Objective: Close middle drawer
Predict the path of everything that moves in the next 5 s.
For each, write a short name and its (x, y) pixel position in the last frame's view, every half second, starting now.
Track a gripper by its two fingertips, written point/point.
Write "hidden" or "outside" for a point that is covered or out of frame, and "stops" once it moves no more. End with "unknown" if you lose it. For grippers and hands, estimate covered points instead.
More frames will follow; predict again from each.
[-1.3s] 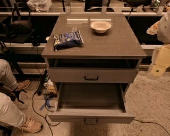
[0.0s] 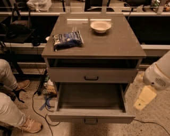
grey drawer with black handle: (91, 104) (91, 104) (91, 104) (91, 104) (91, 104) (91, 104) (91, 104) (91, 104) (91, 102) (91, 100) (91, 98)
robot gripper: (137, 110)/(138, 79) (136, 111)/(137, 81) (130, 118)/(133, 96) (124, 125)/(129, 112) (121, 130)/(126, 119) (120, 131)/(125, 122) (122, 131)/(124, 123) (117, 129)/(119, 121) (115, 127)/(116, 120) (113, 125)/(115, 118) (112, 121)/(112, 114)

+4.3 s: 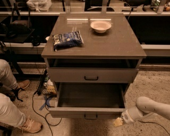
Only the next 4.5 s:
grey drawer with black handle: (91, 100) (91, 99) (91, 97) (91, 94) (91, 91) (91, 88) (91, 87) (91, 85) stops
robot gripper: (114, 126)/(115, 119) (112, 122)/(113, 115) (111, 118)/(111, 111) (109, 115)/(110, 108) (109, 113)/(110, 106) (109, 109)/(111, 103) (111, 103)/(113, 98) (112, 98)/(113, 94) (112, 97)/(113, 93) (112, 98)/(114, 94)

